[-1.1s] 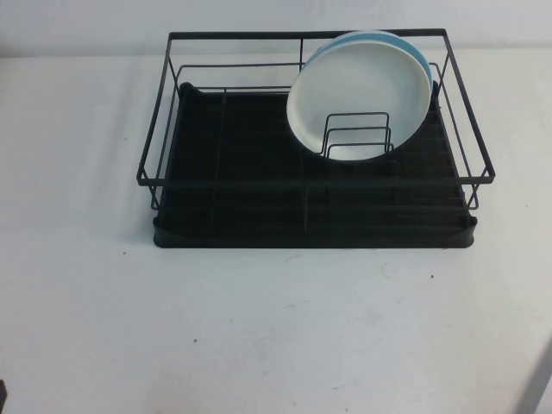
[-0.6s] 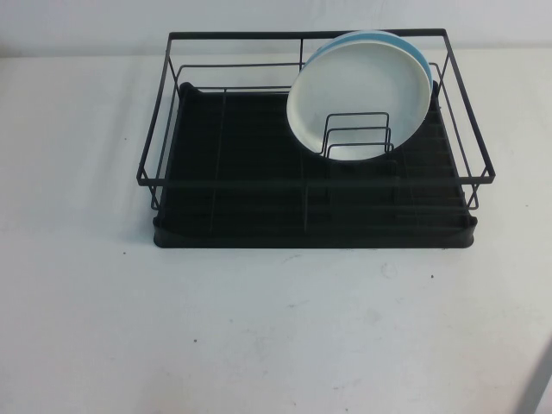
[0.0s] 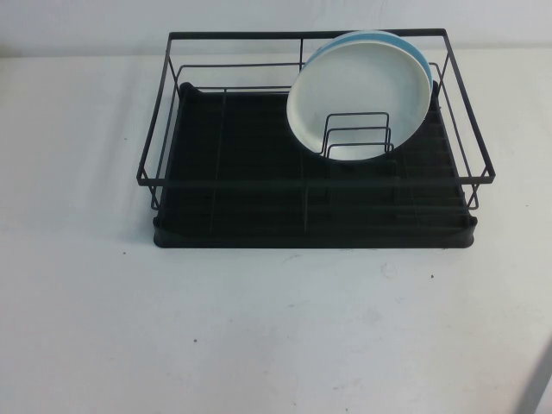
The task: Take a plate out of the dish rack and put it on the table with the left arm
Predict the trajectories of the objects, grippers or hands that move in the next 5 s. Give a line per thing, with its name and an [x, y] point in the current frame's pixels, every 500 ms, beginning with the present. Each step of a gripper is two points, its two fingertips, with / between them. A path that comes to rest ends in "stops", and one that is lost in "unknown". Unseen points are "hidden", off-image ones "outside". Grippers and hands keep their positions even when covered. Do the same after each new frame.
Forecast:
white plate: [359, 101] [359, 101] [359, 101] [359, 101] [359, 101] [359, 101] [359, 101] [359, 101] [359, 101] [365, 102] [377, 85]
robot's left gripper: outside outside [11, 253]/[11, 253] [117, 66]/[117, 66] [237, 5]/[251, 23] [320, 12]/[343, 42] [334, 48]/[354, 77] [328, 48]/[349, 76] [323, 54]/[343, 81] [329, 64]/[334, 70] [339, 41]/[342, 45]

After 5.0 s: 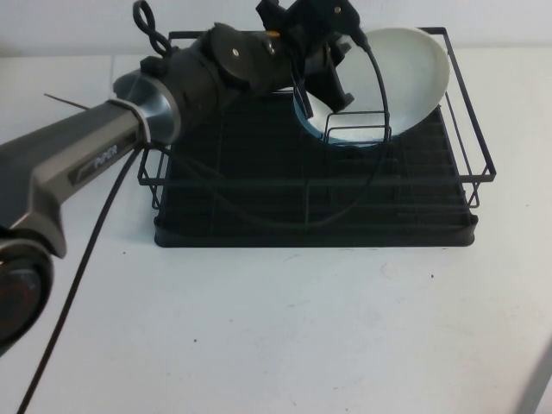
white plate: [377, 85] [399, 0] [377, 149] [355, 297] [305, 323] [292, 327] stops
robot's left gripper: [339, 41]/[342, 45] outside [328, 107]/[331, 109] [314, 288]/[317, 288] [235, 297]/[238, 297] [206, 286]/[230, 292] [164, 258]/[165, 259] outside outside outside [13, 397]/[13, 397]

